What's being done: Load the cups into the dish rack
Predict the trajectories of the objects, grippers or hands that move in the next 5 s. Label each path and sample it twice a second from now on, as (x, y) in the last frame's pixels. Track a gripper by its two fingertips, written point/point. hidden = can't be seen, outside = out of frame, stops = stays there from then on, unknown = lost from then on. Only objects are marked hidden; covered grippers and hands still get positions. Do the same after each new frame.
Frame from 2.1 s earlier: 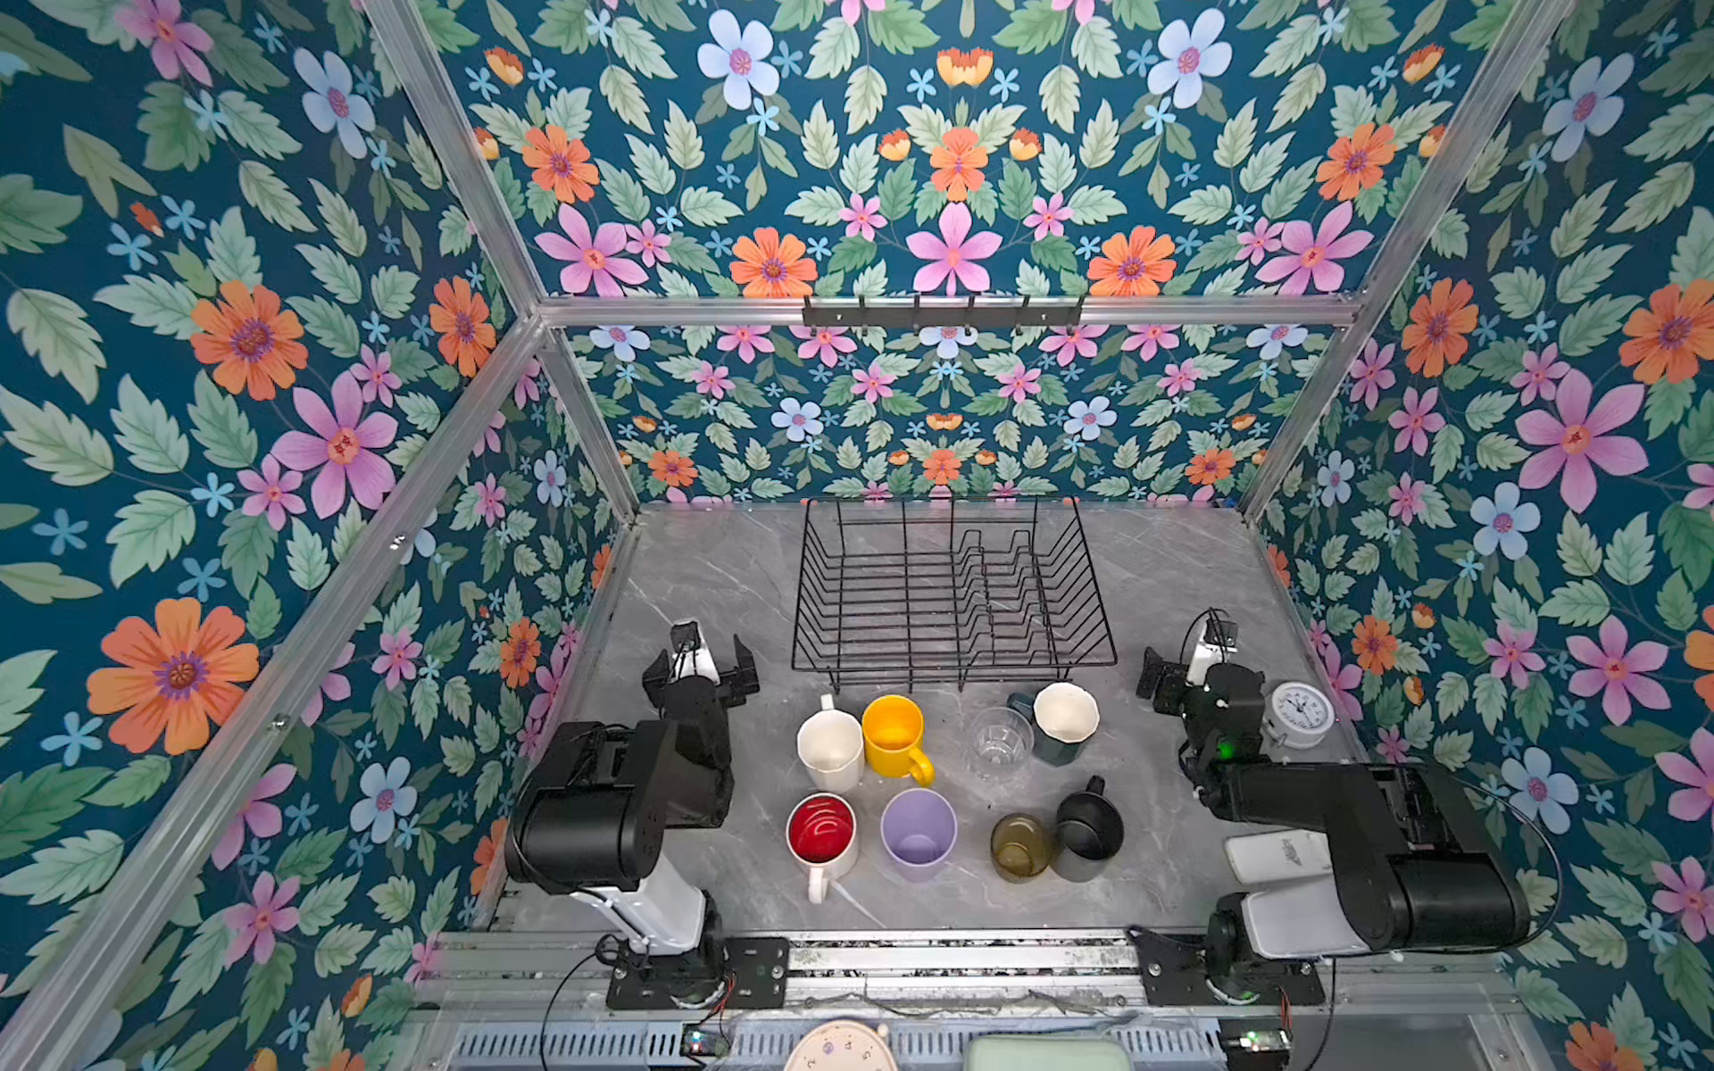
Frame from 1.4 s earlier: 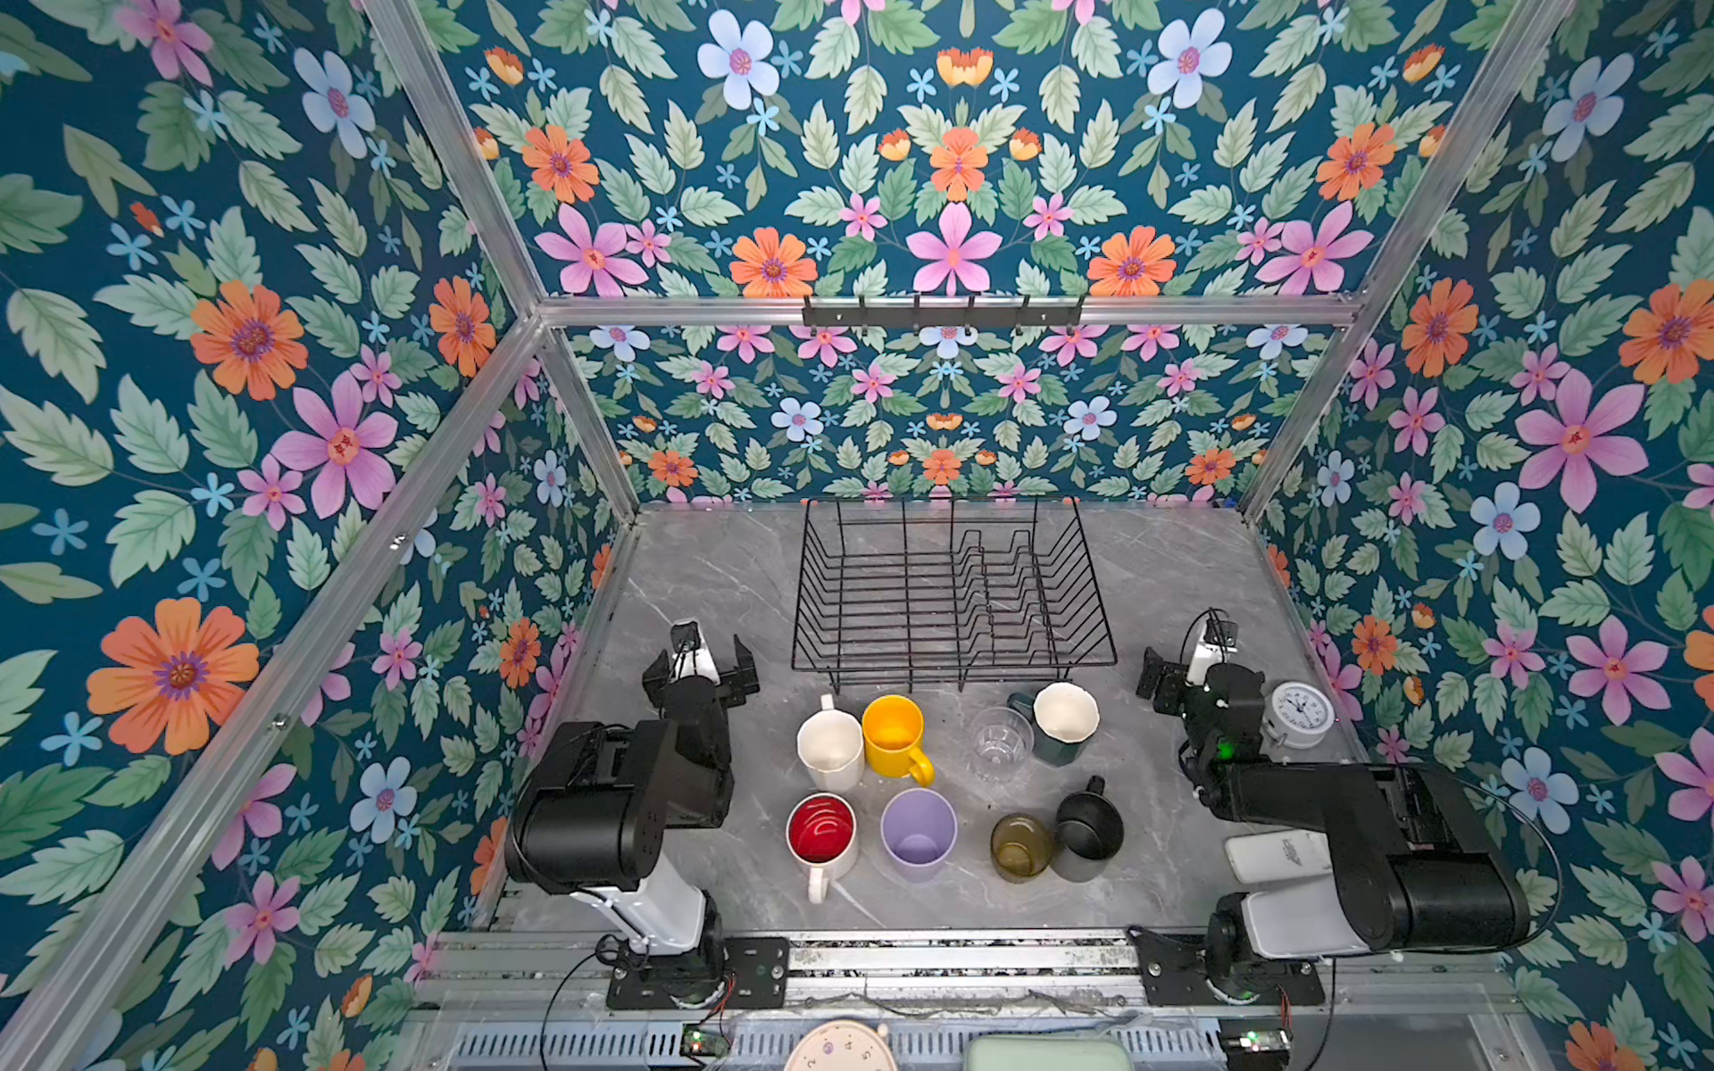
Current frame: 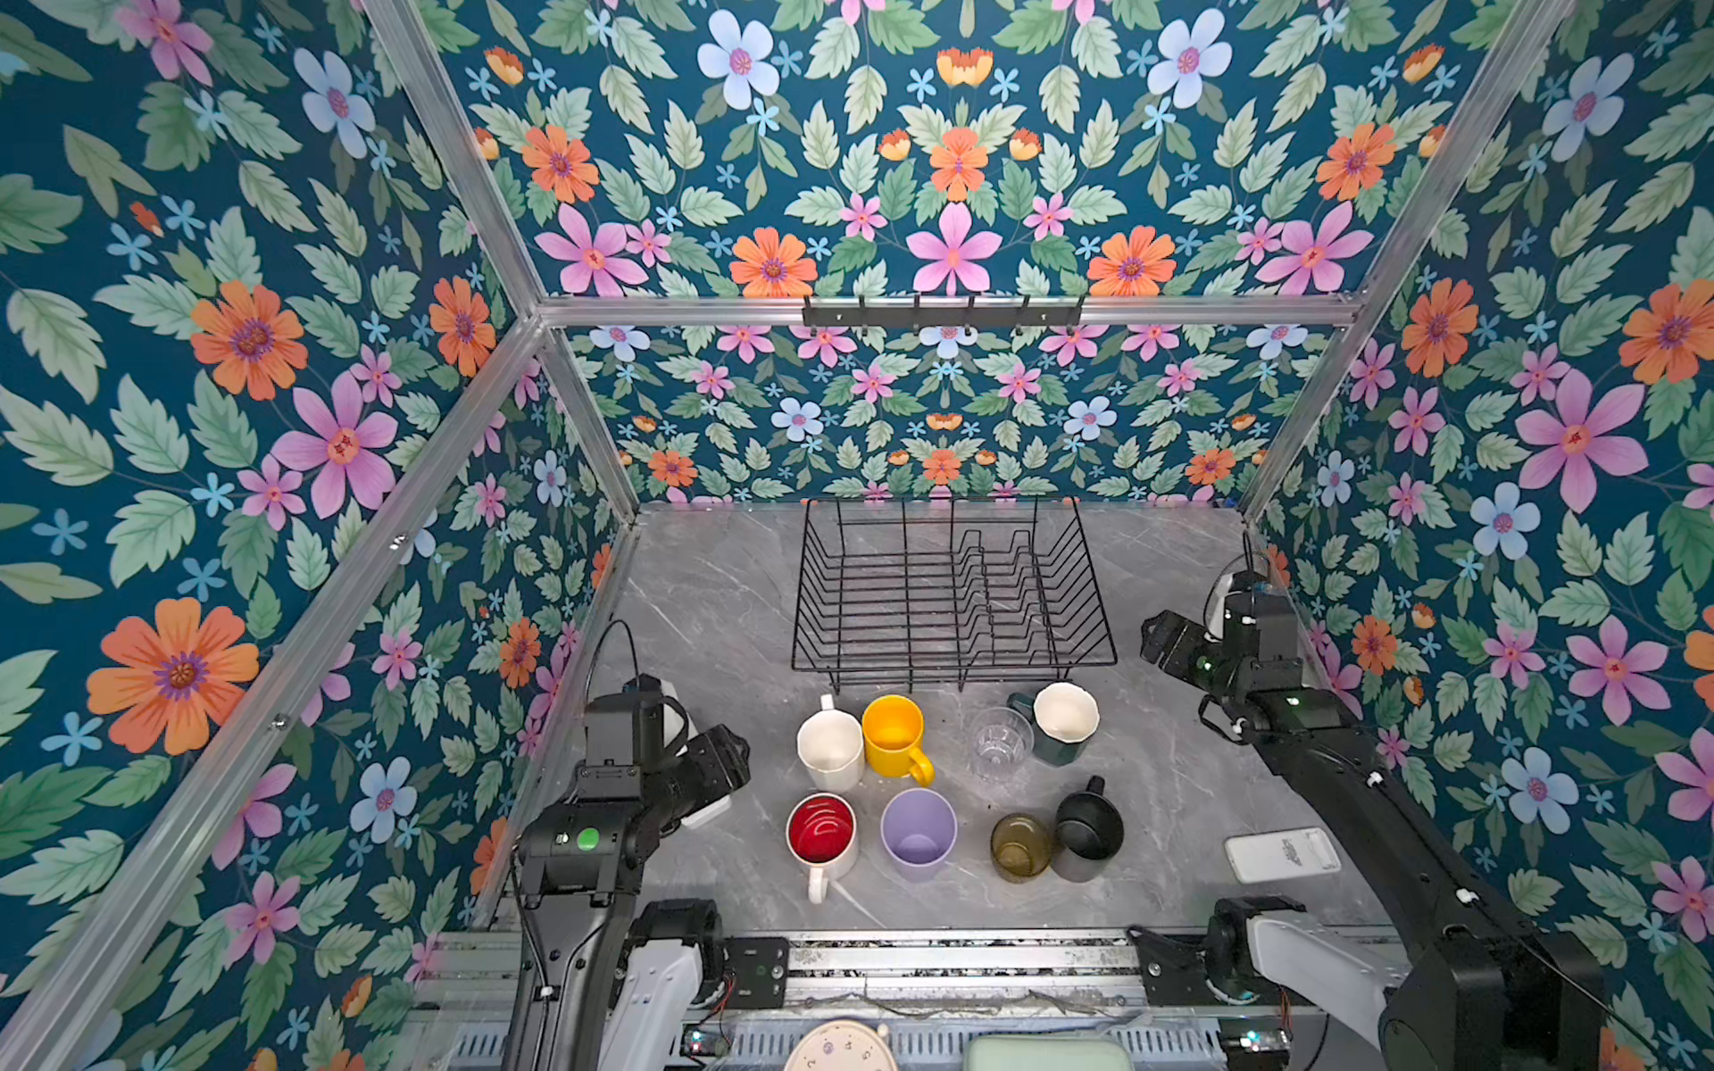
white mug with red interior: (822, 838) (822, 838) (822, 838) (822, 838) (823, 837) (825, 830) (821, 809) (849, 752) (899, 670) (950, 622) (960, 629)
robot's left gripper: (703, 769)/(749, 746) (725, 806)/(767, 785) (748, 805)/(791, 794) (761, 827)/(804, 820) (777, 836)/(805, 831) (790, 833)/(797, 832) (788, 829)/(791, 828) (782, 762)/(785, 762) (871, 673)/(874, 673) (926, 612)/(927, 612) (937, 618)/(938, 618)
robot's right gripper: (1147, 624)/(1201, 651) (1136, 629)/(1190, 654) (1133, 628)/(1188, 652) (1131, 627)/(1185, 650) (1128, 628)/(1182, 651) (1127, 628)/(1180, 651) (1125, 628)/(1177, 651) (1124, 621)/(1175, 644) (1086, 604)/(1120, 617) (1061, 616)/(1070, 604) (1021, 631)/(1020, 601)

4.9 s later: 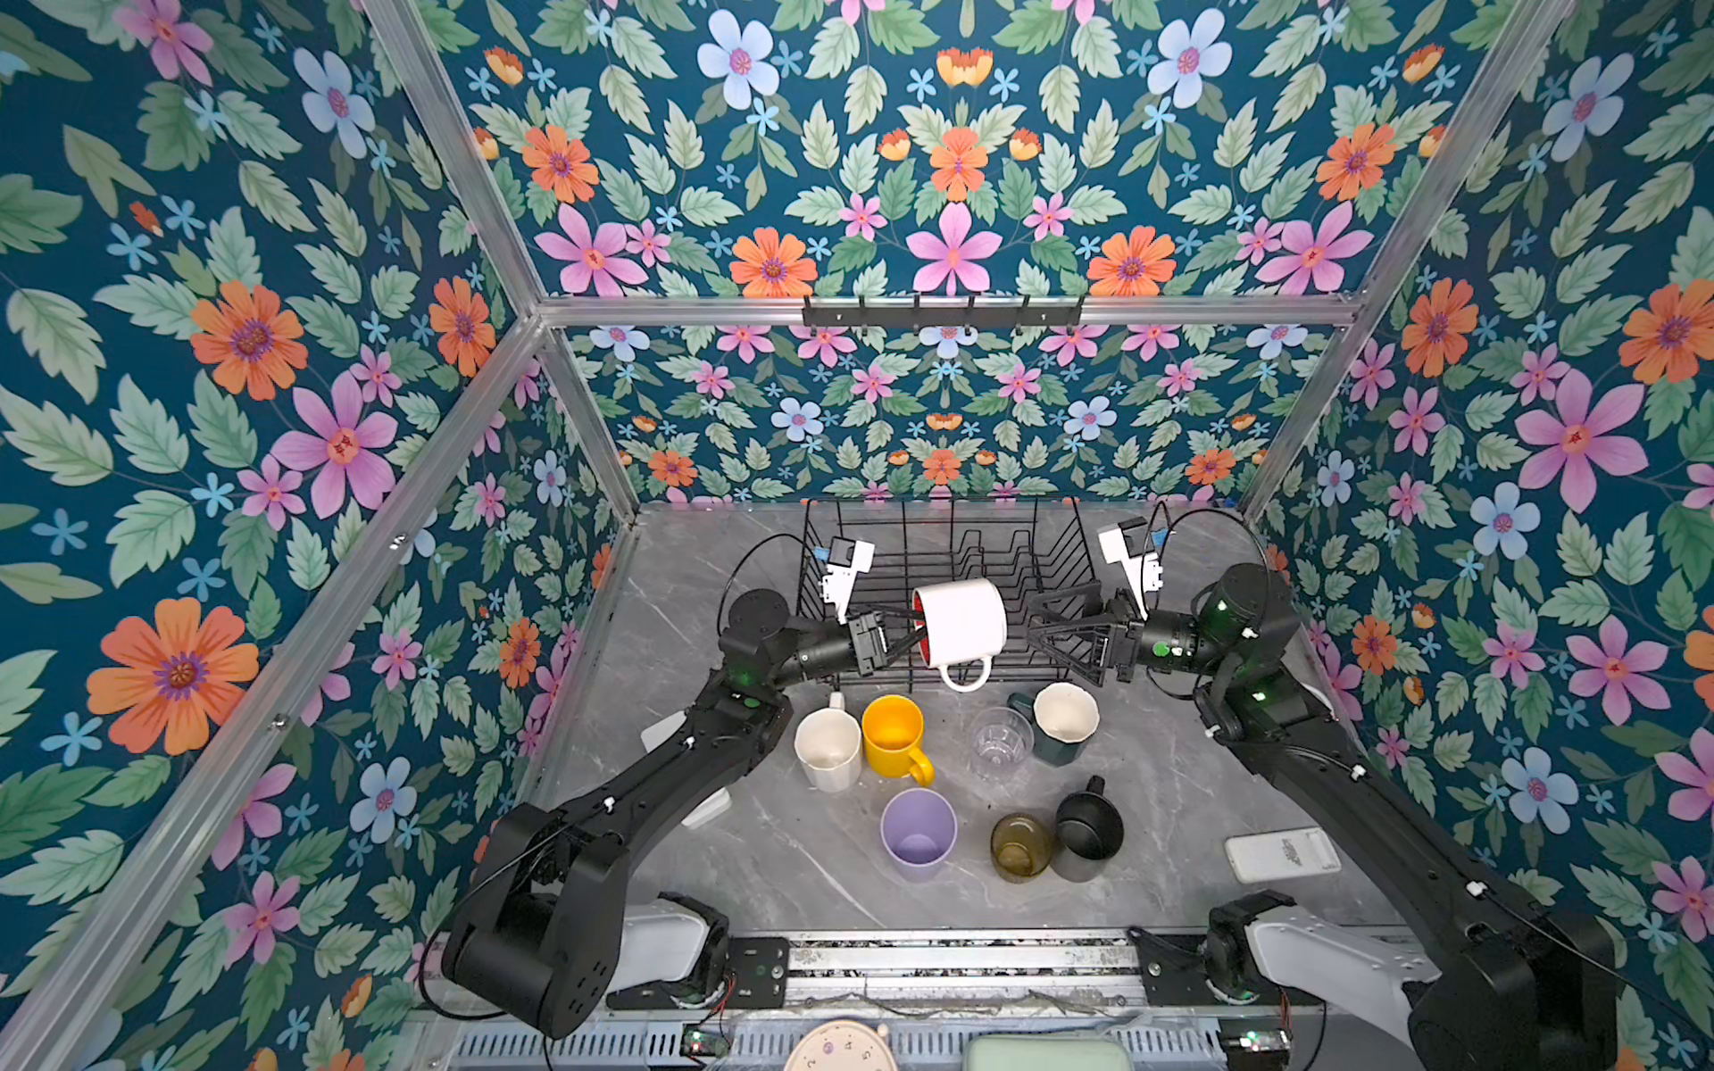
white mug with red interior: (959, 627) (967, 637) (967, 640) (973, 644) (975, 647) (975, 650) (973, 644) (1021, 602) (1049, 566) stops
robot's left gripper: (935, 616)/(936, 616) (945, 625)/(946, 626) (946, 629)/(947, 630) (950, 631)/(951, 632) (951, 632)/(952, 633) (956, 637)/(956, 638) (955, 633)/(956, 634) (897, 602)/(928, 610) (780, 575)/(843, 573) (721, 586)/(796, 578) (698, 600)/(776, 588)
robot's right gripper: (1031, 631)/(1030, 601) (984, 634)/(985, 605) (964, 639)/(963, 614) (964, 661)/(957, 632) (967, 663)/(962, 632) (965, 659)/(960, 634) (963, 654)/(959, 630) (1003, 606)/(1018, 591) (1027, 565)/(1072, 550) (1037, 562)/(1082, 537) (1034, 548)/(1076, 520)

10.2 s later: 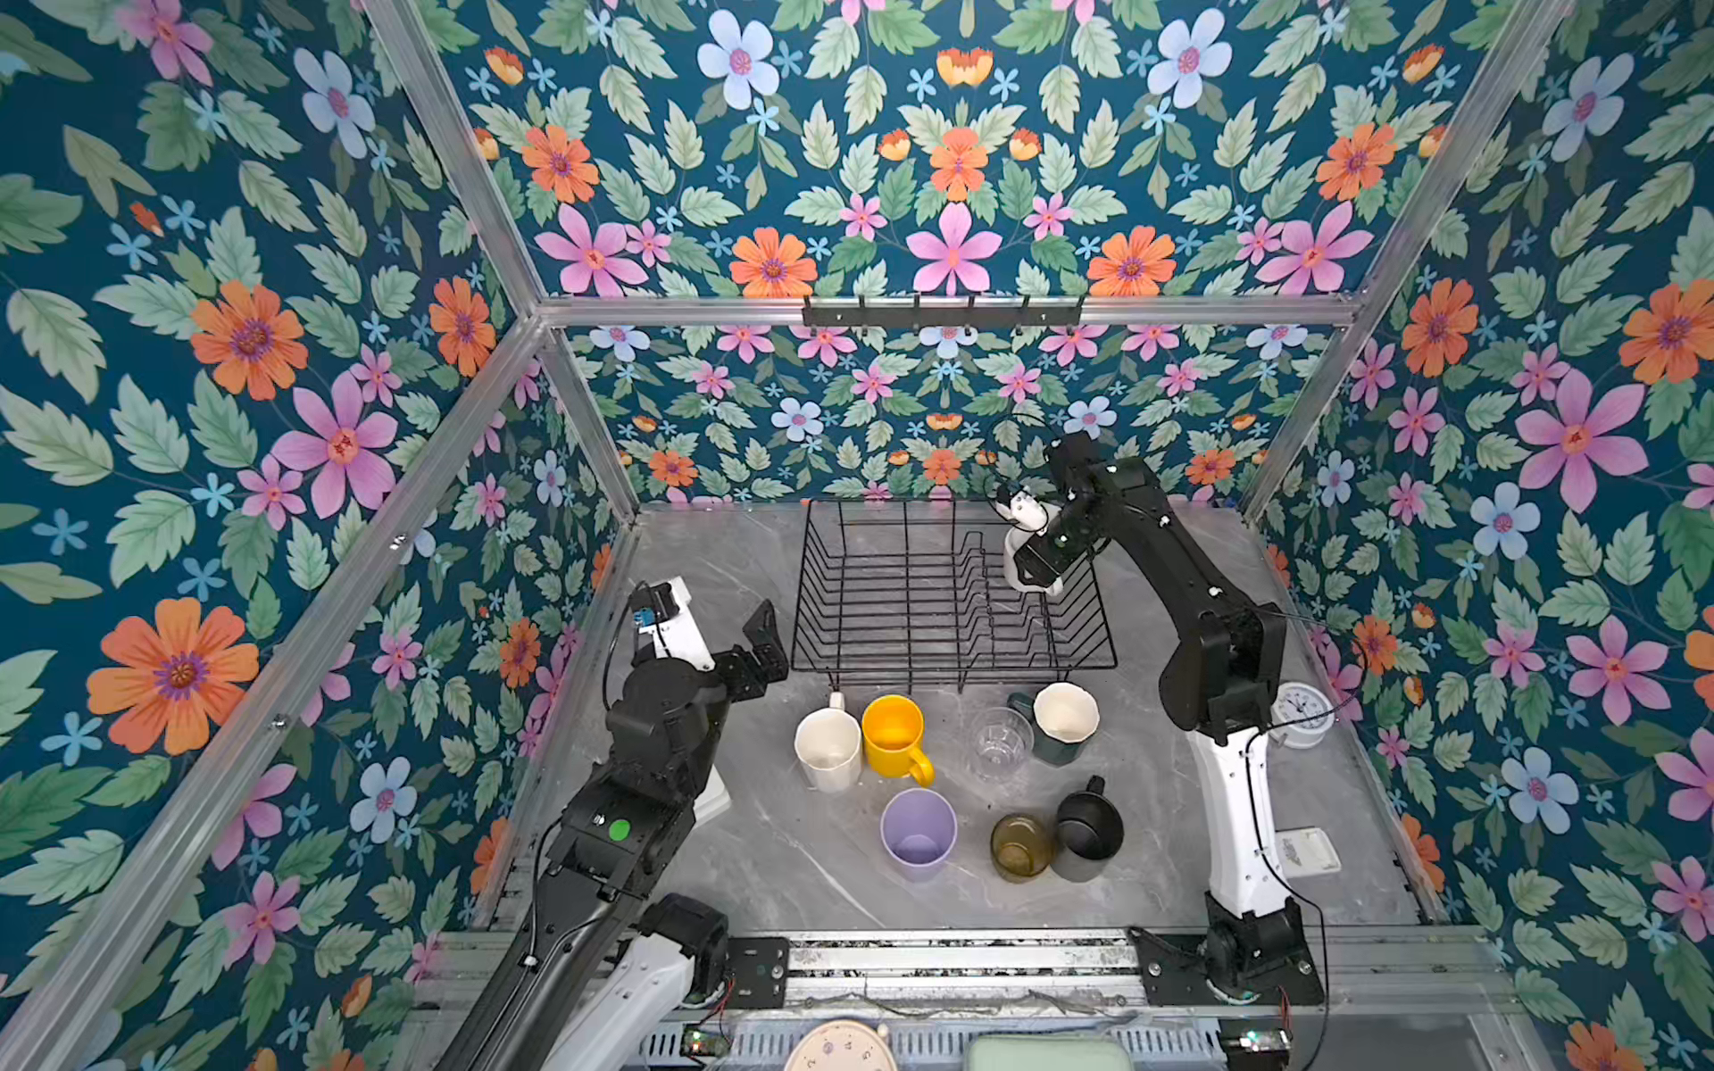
robot's left gripper: (695, 622)/(770, 606) (695, 622)/(771, 606) (695, 623)/(770, 606) (692, 627)/(768, 609) (707, 663)/(778, 642) (754, 729)/(802, 716) (778, 752)/(812, 742) (786, 748)/(813, 741) (793, 746)/(810, 741) (795, 749)/(799, 748) (779, 738)/(783, 737)
robot's right gripper: (1025, 578)/(1056, 547) (1027, 586)/(1058, 556) (1020, 590)/(1055, 558) (1017, 567)/(1056, 536) (1009, 556)/(1063, 543) (1009, 597)/(1065, 587) (1014, 611)/(1070, 600) stops

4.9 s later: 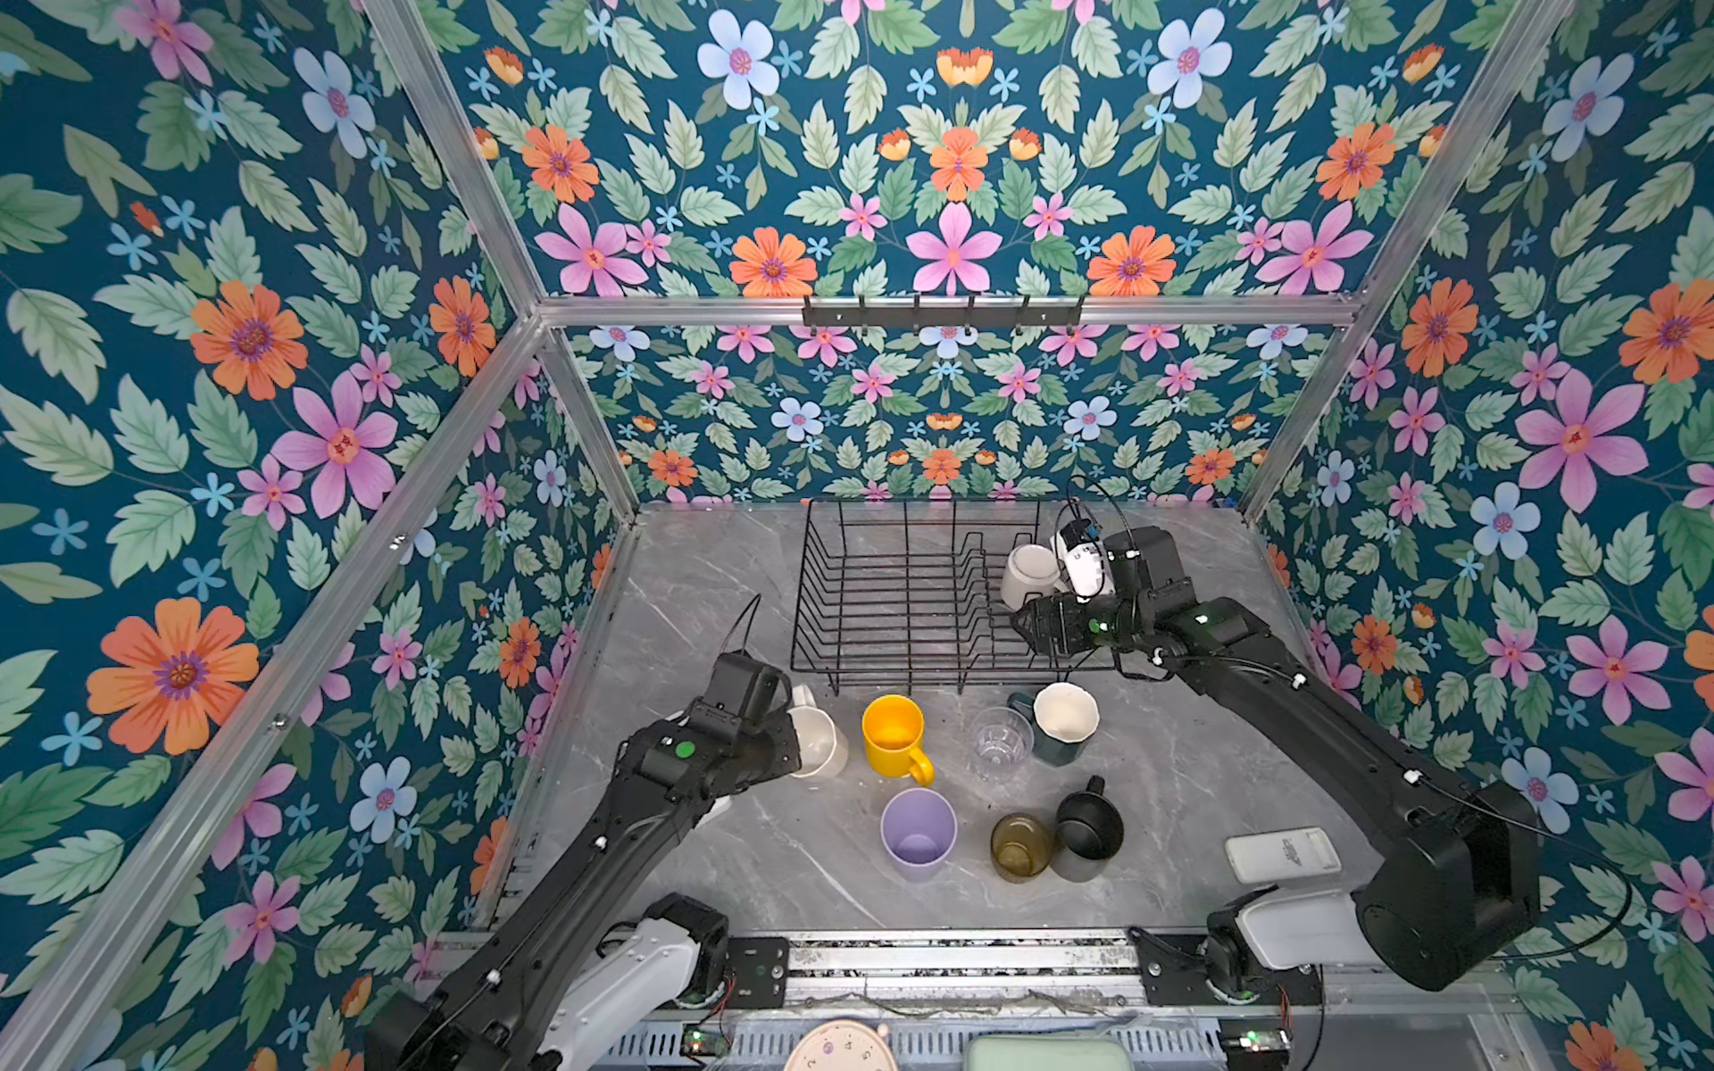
white mug with lettering: (814, 739) (834, 689) (910, 651) (937, 657) (947, 659) (951, 661) (954, 662) (955, 666) (956, 669) (961, 654) (966, 638)
robot's left gripper: (781, 750)/(785, 749) (800, 695)/(804, 694) (873, 651)/(875, 651) (904, 651)/(905, 652) (911, 654)/(912, 655) (914, 653)/(915, 654) (919, 658)/(919, 658) (923, 665)/(923, 666) (923, 667)/(924, 667) (922, 662)/(924, 663) (904, 649)/(922, 663)
robot's right gripper: (1013, 621)/(1067, 609) (1006, 617)/(1055, 606) (989, 627)/(1018, 608) (997, 659)/(1000, 618) (972, 669)/(969, 624) (949, 682)/(945, 637) (947, 690)/(940, 645) (947, 693)/(940, 644) (948, 694)/(939, 653) (942, 681)/(934, 644) (951, 663)/(949, 629)

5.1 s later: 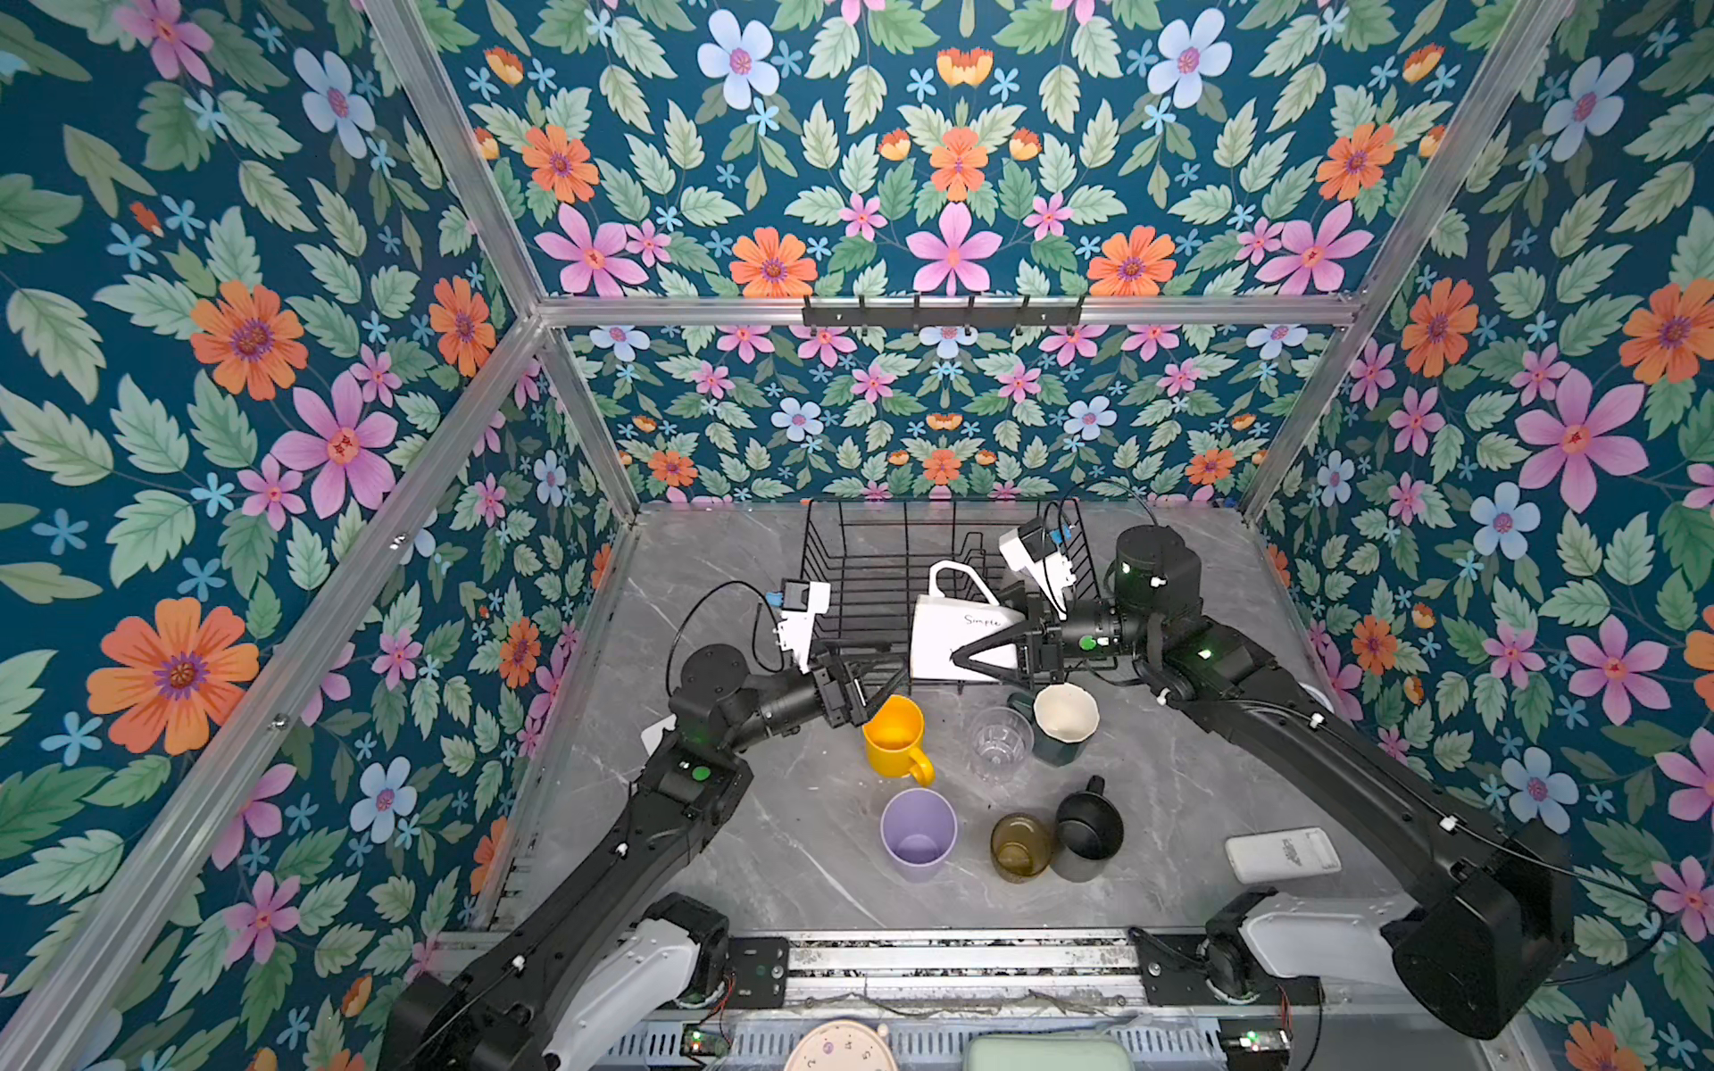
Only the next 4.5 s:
white mug with lettering: (967, 635) (992, 574) (994, 556) (994, 554) (1000, 560) (995, 568) (988, 576) (982, 583) stops
robot's left gripper: (890, 644)/(914, 658) (766, 631)/(825, 622) (709, 651)/(775, 631) (691, 659)/(760, 636) stops
robot's right gripper: (956, 652)/(958, 619) (980, 591)/(1011, 561) (985, 570)/(1021, 535) (986, 573)/(1015, 533) (993, 576)/(1018, 536) (993, 581)/(1014, 539) (986, 591)/(1005, 551) (977, 599)/(995, 559) stops

